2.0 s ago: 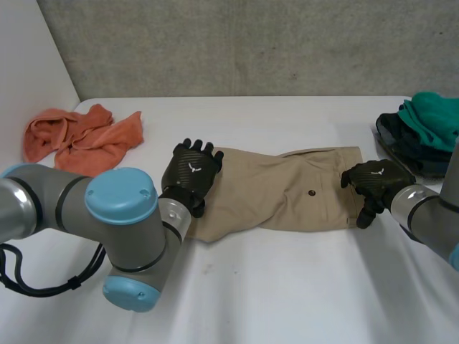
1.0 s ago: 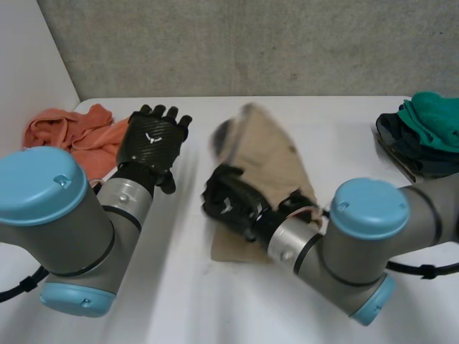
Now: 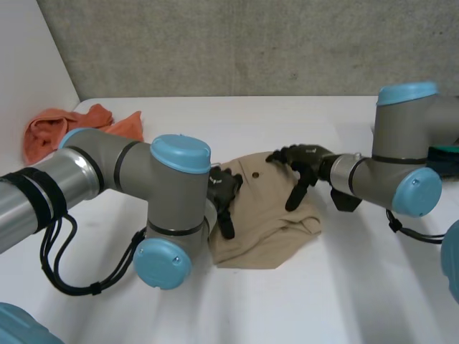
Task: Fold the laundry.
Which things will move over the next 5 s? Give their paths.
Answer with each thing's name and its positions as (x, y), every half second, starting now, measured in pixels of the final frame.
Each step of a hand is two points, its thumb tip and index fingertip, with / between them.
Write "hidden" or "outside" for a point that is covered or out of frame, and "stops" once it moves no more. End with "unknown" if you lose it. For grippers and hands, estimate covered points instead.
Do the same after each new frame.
khaki shorts: (258, 211) (258, 214) (258, 215) (264, 190) (273, 148) (375, 107) (437, 99) (435, 112) stops
left robot hand: (229, 236)/(239, 178) (226, 205)/(245, 135) (226, 201)/(251, 127) (226, 201)/(253, 125) (226, 190)/(252, 112) (227, 183)/(253, 103) (229, 178)/(255, 96) (231, 172)/(256, 88) (135, 119)/(152, 42) (86, 158)/(103, 109) (90, 160)/(100, 125)
right robot hand: (289, 208)/(268, 159) (307, 201)/(277, 141) (299, 230)/(267, 174) (293, 212)/(266, 170) (298, 147)/(281, 119) outside outside outside (371, 131)/(341, 50) (348, 218)/(309, 152) (341, 250)/(301, 188)

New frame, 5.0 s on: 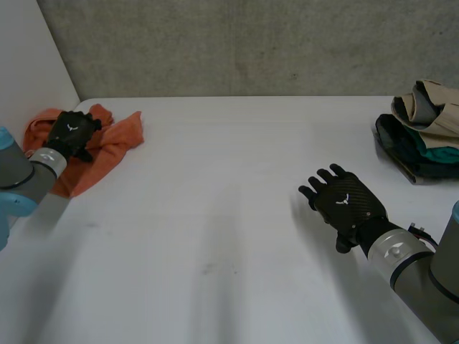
orange towel: (83, 146) (83, 146) (85, 145) (142, 184) (204, 252) (215, 235) (226, 218) (235, 205) (235, 204) (237, 198) (257, 171)
left robot hand: (90, 160)/(100, 125) (91, 151)/(100, 127) (106, 123)/(115, 95) (165, 153)/(185, 102) (173, 206)/(194, 130) (187, 214)/(203, 159) (202, 222)/(212, 188) (198, 215)/(217, 162) (132, 173)/(150, 133) (142, 177)/(151, 158) (153, 145)/(157, 130)
right robot hand: (341, 250)/(301, 188) (343, 250)/(302, 188) (349, 246)/(310, 183) (358, 238)/(321, 172) (356, 244)/(318, 176) (334, 209)/(303, 158) (311, 175)/(289, 141) (296, 150)/(273, 102) (302, 247)/(283, 188) (262, 259)/(250, 233) (387, 119)/(366, 85)

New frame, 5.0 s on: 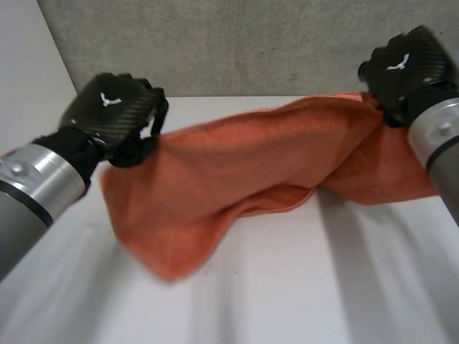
orange towel: (257, 171) (251, 179) (257, 175) (262, 170) (265, 168) (264, 174) (260, 184) (259, 187) (265, 210) (264, 224) (256, 223)
left robot hand: (153, 145)/(157, 130) (181, 138)/(192, 111) (168, 153)/(181, 125) (156, 169)/(170, 139) (148, 174)/(162, 145) (149, 200)/(166, 170) (147, 220)/(174, 188) (139, 217)/(165, 188) (104, 254)/(125, 225) (83, 286)/(104, 255) (81, 291)/(105, 260)
right robot hand: (387, 119)/(366, 85) (334, 125)/(321, 100) (348, 162)/(335, 128) (362, 198)/(348, 155) (377, 226)/(357, 184) (382, 207)/(369, 187) (397, 215)/(382, 193) (405, 219)/(388, 195) (429, 239)/(412, 221) (440, 252)/(421, 236) (433, 251)/(411, 233)

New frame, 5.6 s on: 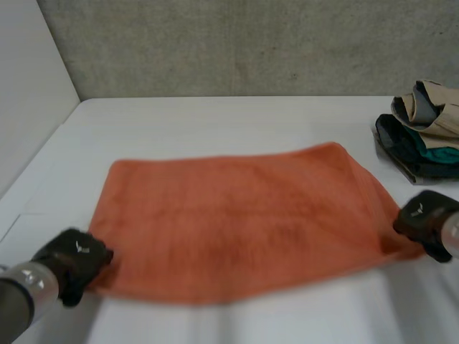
orange towel: (247, 222) (244, 138) (232, 72) (234, 170) (242, 182) (249, 195) (252, 200) (290, 208) (272, 206) (239, 208) (233, 212)
left robot hand: (79, 297)/(105, 266) (92, 234)/(111, 208) outside (107, 211)/(118, 179) (115, 200)/(128, 156) (123, 190)/(137, 133) (135, 195)/(147, 129) (139, 199)/(150, 130) (130, 192)/(139, 119) (141, 186)/(152, 112) (163, 191)/(179, 117)
right robot hand: (425, 251)/(398, 229) (406, 214)/(389, 192) outside (365, 197)/(350, 173) (373, 189)/(355, 150) (381, 181)/(359, 127) (392, 199)/(377, 166) outside (201, 208)/(179, 183) (249, 227)/(219, 181) (275, 218)/(248, 175)

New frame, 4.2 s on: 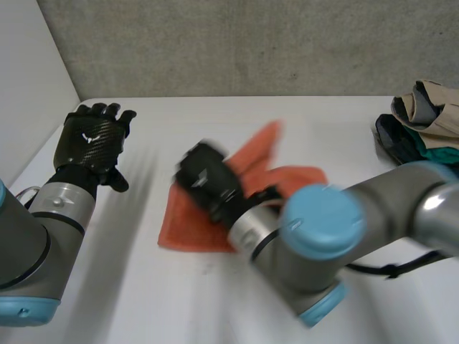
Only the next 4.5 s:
orange towel: (242, 201) (237, 214) (231, 211) (224, 214) (217, 216) (217, 216) (221, 208) (245, 166) (269, 123) (413, 103)
left robot hand: (124, 188)/(133, 113) (152, 185)/(166, 110) (171, 196)/(188, 122) (184, 217)/(197, 151) (196, 239)/(205, 180) (197, 217)/(214, 150) (197, 198)/(222, 123) (196, 188)/(221, 110) (195, 178)/(221, 96) (204, 184)/(233, 100)
right robot hand: (201, 208)/(179, 183) (282, 239)/(246, 180) (270, 204)/(250, 172) (258, 221)/(239, 177) (247, 238)/(228, 182) (240, 253)/(214, 200) (240, 252)/(209, 202) (265, 187)/(241, 146) (289, 122)/(273, 90) outside

